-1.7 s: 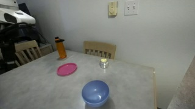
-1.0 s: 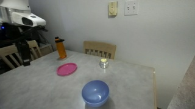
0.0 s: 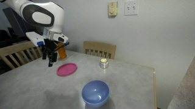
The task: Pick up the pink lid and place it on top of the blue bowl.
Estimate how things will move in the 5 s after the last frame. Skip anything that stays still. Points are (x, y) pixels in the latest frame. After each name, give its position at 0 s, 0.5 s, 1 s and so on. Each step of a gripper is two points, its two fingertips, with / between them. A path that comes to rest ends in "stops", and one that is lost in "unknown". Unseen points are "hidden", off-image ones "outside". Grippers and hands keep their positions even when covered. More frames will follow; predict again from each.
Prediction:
gripper: (50, 66)/(44, 60) (51, 66)/(45, 59) (62, 71)/(57, 66) (75, 68)/(68, 65) (79, 66)/(70, 63) (77, 69)/(69, 66) (77, 68)/(69, 65) (77, 70)/(69, 67) (76, 70)/(72, 68) (74, 69)/(73, 68) (75, 65)/(74, 65)

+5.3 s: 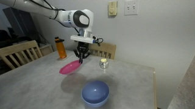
pink lid: (70, 67) (85, 77) (92, 89) (93, 91) (92, 90) (94, 91) (96, 91) (95, 90) (91, 91) (88, 92) (85, 93)
blue bowl: (95, 94) (95, 94) hidden hidden (95, 94) (95, 94) hidden (95, 93) (92, 94) (88, 95) (86, 96)
gripper: (81, 64)/(80, 63) (99, 69)/(97, 69) (110, 80)/(108, 81) (106, 84)/(104, 84) (107, 82)/(105, 82) (110, 86)/(108, 86) (111, 87)/(110, 87) (111, 84)/(109, 84) (106, 84)/(105, 84) (102, 86)/(101, 86) (101, 87)/(99, 87)

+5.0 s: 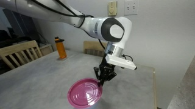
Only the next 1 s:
gripper: (101, 87)/(99, 87) (113, 84)/(103, 83) (123, 69)/(105, 72)

